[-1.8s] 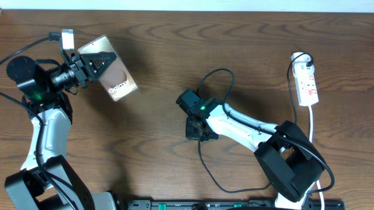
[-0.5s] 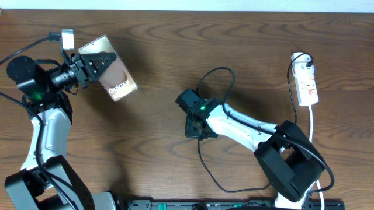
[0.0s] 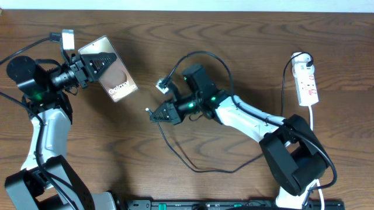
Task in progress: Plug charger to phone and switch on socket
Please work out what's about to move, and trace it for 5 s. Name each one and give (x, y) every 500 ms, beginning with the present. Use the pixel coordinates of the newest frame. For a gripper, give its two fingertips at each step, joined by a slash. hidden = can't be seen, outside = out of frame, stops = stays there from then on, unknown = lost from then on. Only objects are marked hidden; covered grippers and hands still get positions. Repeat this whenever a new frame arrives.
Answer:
Galaxy smartphone: (108, 69) (108, 69) (108, 69) (108, 69) (108, 69) (108, 69) (109, 70) (121, 71) (123, 72) stops
black charger cable: (238, 168) (238, 167) (247, 177) (256, 186) (261, 190) (249, 177) (240, 168) (238, 165) (237, 167) (237, 167) (236, 164)
robot's left gripper: (114, 56)/(115, 56) (115, 56)/(115, 57) (115, 56)/(115, 57) (115, 56)/(115, 57) (115, 56)/(115, 57) (115, 56)/(115, 57) (115, 57)/(116, 57) (131, 59)/(131, 59) stops
robot's right gripper: (151, 118)/(151, 118) (152, 127)/(152, 127) (185, 129)/(185, 129) (205, 147)/(205, 147) (200, 151)/(200, 151) (161, 128)/(161, 128) (152, 126)/(152, 126) (153, 122)/(153, 122) (156, 122)/(156, 122) (155, 120)/(155, 120) (153, 117)/(153, 117)

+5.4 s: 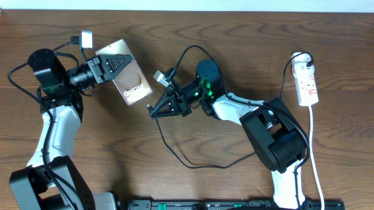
robot's left gripper: (130, 58)/(130, 58) (130, 58)/(130, 58) (137, 59)/(138, 59) stops

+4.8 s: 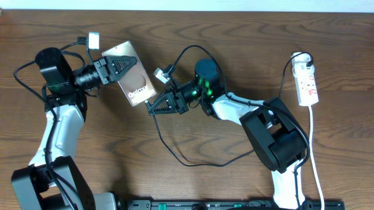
robot's right gripper: (150, 111)/(150, 111) (149, 112)/(149, 112) (148, 112)/(148, 112) (148, 112)/(148, 112) (149, 113)/(149, 113) (149, 113)/(149, 113) (149, 112)/(149, 112) (148, 111)/(148, 111) (146, 108)/(146, 108) (144, 101)/(144, 101) (143, 99)/(143, 99)

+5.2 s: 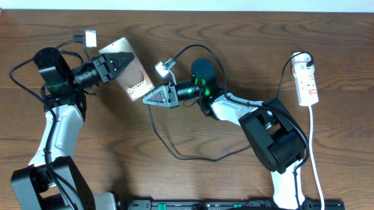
Galaxy smartphone: (127, 69) (116, 66) (109, 68) (109, 68) (109, 68) (110, 69) (110, 69) (110, 69) (110, 70) (113, 72) (120, 74)
black charger cable: (233, 153) (234, 160) (252, 173) (263, 178) (263, 188) (257, 188) (252, 182) (246, 176) (240, 169) (234, 162) (232, 160)
robot's left gripper: (132, 55)/(132, 55) (119, 52)/(120, 52) (114, 53)/(114, 53) (114, 54)/(114, 54) (114, 54)/(114, 54) (114, 55)/(115, 55) (115, 55)/(115, 55) (115, 55)/(115, 55) (115, 55)/(115, 55) (117, 58)/(117, 58) (128, 61)/(128, 61)
robot's right gripper: (144, 101)/(144, 101) (150, 107)/(150, 107) (186, 111)/(186, 111) (211, 105)/(211, 105) (205, 125)/(205, 125) (196, 137)/(196, 137) (197, 146)/(197, 146) (173, 132)/(173, 132) (145, 121)/(145, 121) (142, 118)/(142, 118) (141, 116)/(141, 116)

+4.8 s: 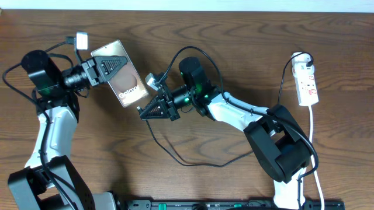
robot's right gripper: (141, 116)/(141, 116) (141, 114)/(141, 114) (141, 112)/(141, 112) (142, 111)/(142, 111) (141, 110)/(141, 110) (141, 111)/(141, 111) (139, 112)/(139, 112) (140, 111)/(140, 111) (141, 110)/(141, 110) stops

